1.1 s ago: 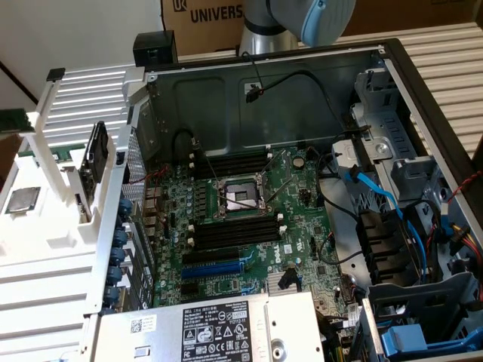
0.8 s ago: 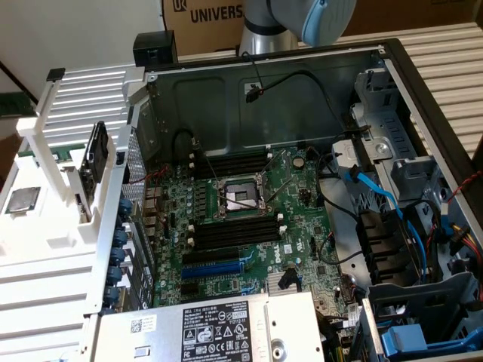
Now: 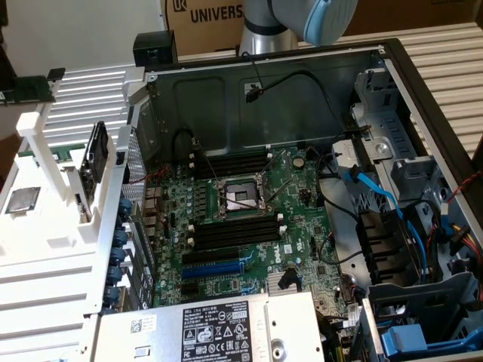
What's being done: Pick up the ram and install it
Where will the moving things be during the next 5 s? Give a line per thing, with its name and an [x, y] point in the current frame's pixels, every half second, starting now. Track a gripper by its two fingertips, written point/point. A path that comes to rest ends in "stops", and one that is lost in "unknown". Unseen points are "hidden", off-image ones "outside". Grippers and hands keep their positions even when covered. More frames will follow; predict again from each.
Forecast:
green RAM stick: [3, 92] [18, 89] [32, 87] [47, 84] [62, 81] [83, 79] [105, 76] [126, 73] [146, 72] [164, 75] [182, 78]
black robot gripper: [6, 90]/[8, 87] [23, 88]/[24, 84] [39, 85]/[40, 81] [56, 82]/[57, 78] [72, 79]/[73, 75] [94, 76]/[95, 73] [116, 74]/[116, 70] [137, 71]/[138, 67] [157, 71]/[158, 67] [176, 74]/[176, 70] [194, 77]/[194, 74]

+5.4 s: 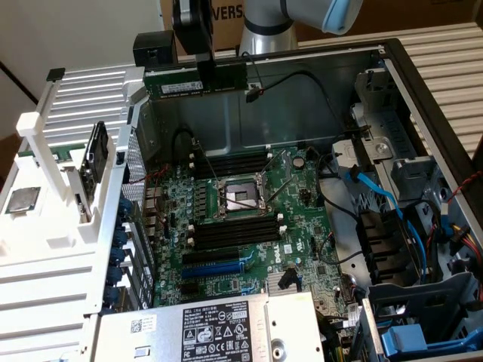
green RAM stick: [197, 81] [201, 90] [206, 99] [210, 109] [215, 118] [219, 128] [224, 138] [227, 144] [229, 150] [231, 155] [232, 160]
black robot gripper: [208, 80]/[208, 76] [213, 89]/[213, 85] [218, 98]/[218, 94] [222, 107]/[222, 103] [227, 117]/[227, 113] [231, 126]/[231, 123] [236, 136]/[236, 132] [238, 142]/[238, 139] [240, 148]/[240, 144] [242, 153]/[242, 149] [243, 158]/[243, 155]

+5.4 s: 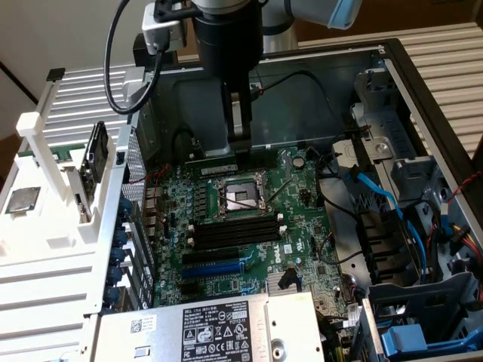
green RAM stick: [231, 166] [231, 170] [232, 176] [233, 183] [234, 189] [235, 192] stops
black robot gripper: [243, 164]/[243, 161] [243, 169]/[243, 165] [243, 174]/[243, 170] [244, 182]/[244, 178] [245, 187]/[245, 183] [246, 190]/[246, 186] stops

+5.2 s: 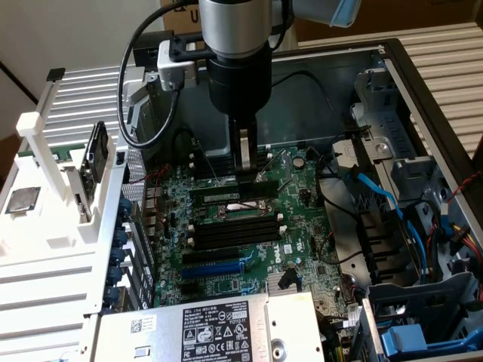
green RAM stick: [235, 194] [235, 195] [235, 197] [235, 202] [236, 206] [236, 208] [236, 210] [236, 211] [236, 214] [236, 217] [236, 220]
black robot gripper: [246, 192]/[246, 188] [246, 193]/[246, 189] [246, 196]/[246, 192] [246, 201]/[246, 197] [247, 205]/[247, 201] [247, 206]/[247, 203] [248, 208]/[248, 204] [248, 210]/[248, 206] [248, 212]/[248, 208] [248, 215]/[248, 211] [248, 217]/[248, 214]

